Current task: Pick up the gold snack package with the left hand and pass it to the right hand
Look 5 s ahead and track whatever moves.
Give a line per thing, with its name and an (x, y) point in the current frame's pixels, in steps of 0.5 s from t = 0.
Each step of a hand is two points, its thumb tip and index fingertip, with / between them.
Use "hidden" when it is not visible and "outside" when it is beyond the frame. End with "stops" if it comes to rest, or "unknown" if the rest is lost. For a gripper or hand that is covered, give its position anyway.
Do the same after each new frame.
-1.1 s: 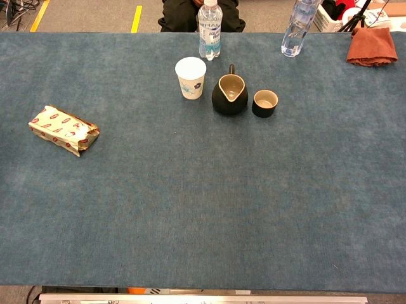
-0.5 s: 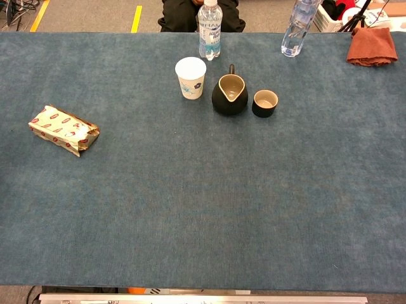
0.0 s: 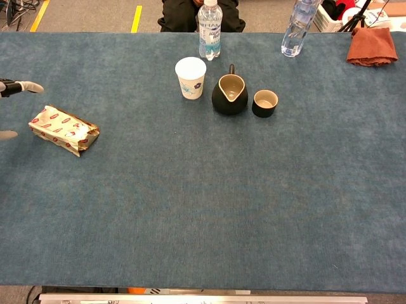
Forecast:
gold snack package: (65, 130) (65, 130) (64, 131) (66, 131) (75, 120) (94, 108) (117, 109) (135, 116) (145, 120) (145, 117) (173, 94)
left robot hand: (16, 134)/(43, 90) (35, 138)/(63, 100) (41, 140)/(66, 108) (49, 139)/(64, 114) (59, 132)/(66, 107) (78, 127)/(82, 98) (101, 130)/(105, 98) (116, 138)/(122, 104) (124, 143)/(130, 108) (122, 144)/(129, 108) (96, 143)/(115, 108)
right robot hand: outside outside outside outside outside (314, 99)/(274, 28) (228, 118)/(172, 54) (186, 124)/(121, 62) (168, 127)/(108, 75) (162, 121)/(127, 95) (192, 97)/(165, 75)

